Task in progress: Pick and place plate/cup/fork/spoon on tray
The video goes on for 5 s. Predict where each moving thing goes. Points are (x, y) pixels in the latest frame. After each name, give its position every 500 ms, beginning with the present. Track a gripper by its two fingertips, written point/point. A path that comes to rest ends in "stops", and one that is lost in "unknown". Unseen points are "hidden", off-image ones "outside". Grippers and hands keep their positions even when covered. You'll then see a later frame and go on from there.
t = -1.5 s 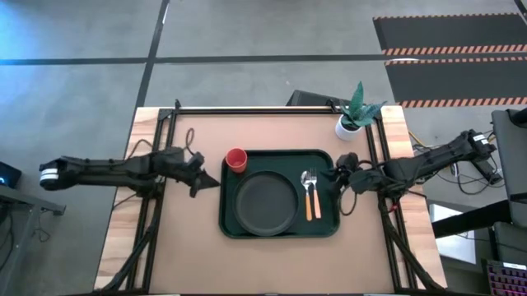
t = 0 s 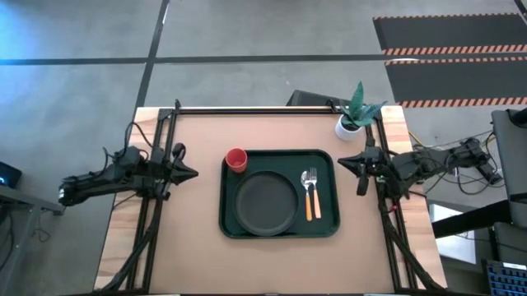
robot's left gripper: (198, 173)/(198, 173) (201, 178)/(201, 178) (205, 182)/(205, 182) stops
robot's right gripper: (338, 161)/(338, 161) (336, 168)/(336, 168) (334, 170)/(334, 170) (334, 171)/(334, 171) (334, 171)/(334, 171) (331, 182)/(331, 182) (352, 184)/(352, 184) (343, 198)/(343, 198) (340, 204)/(340, 204) (333, 208)/(333, 208) (329, 202)/(329, 202)

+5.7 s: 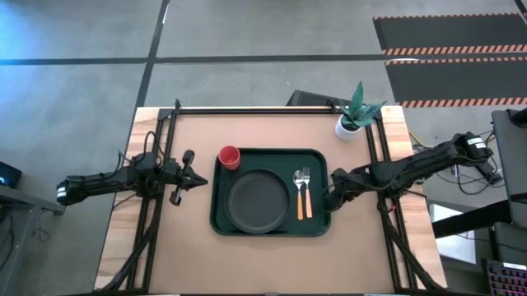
robot's left gripper: (208, 183)/(208, 183) (208, 183)/(208, 183) (208, 183)/(208, 183) (207, 185)/(207, 185) (200, 177)/(200, 177) (210, 188)/(210, 188) (213, 186)/(213, 186) (212, 191)/(212, 191) stops
robot's right gripper: (330, 201)/(330, 201) (321, 165)/(321, 165) (328, 166)/(328, 166) (329, 167)/(329, 167) (325, 165)/(325, 165) (329, 168)/(329, 168) (327, 174)/(327, 174) (331, 183)/(331, 183) (326, 186)/(326, 186) stops

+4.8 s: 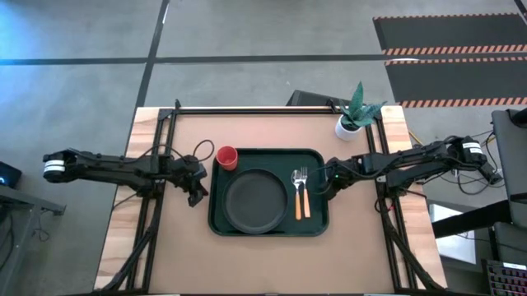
robot's left gripper: (209, 194)/(209, 194) (211, 194)/(211, 194) (215, 194)/(215, 194) (214, 202)/(214, 202) (214, 202)/(214, 202) (211, 203)/(211, 203) (206, 204)/(206, 204) (205, 203)/(205, 203) (209, 196)/(209, 196) (202, 181)/(202, 181) (199, 176)/(199, 176)
robot's right gripper: (326, 186)/(326, 186) (326, 186)/(326, 186) (325, 186)/(325, 186) (323, 188)/(323, 188) (324, 196)/(324, 196) (324, 195)/(324, 195) (328, 194)/(328, 194) (331, 190)/(331, 190) (319, 170)/(319, 170) (318, 159)/(318, 159) (327, 157)/(327, 157)

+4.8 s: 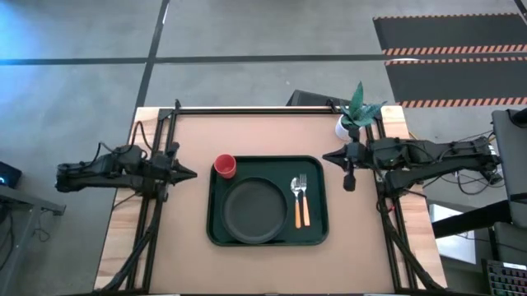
robot's left gripper: (198, 175)/(198, 175) (204, 179)/(204, 179) (207, 178)/(207, 178) (207, 175)/(207, 175) stops
robot's right gripper: (321, 156)/(321, 156) (328, 161)/(328, 161) (328, 168)/(328, 168) (330, 167)/(330, 167) stops

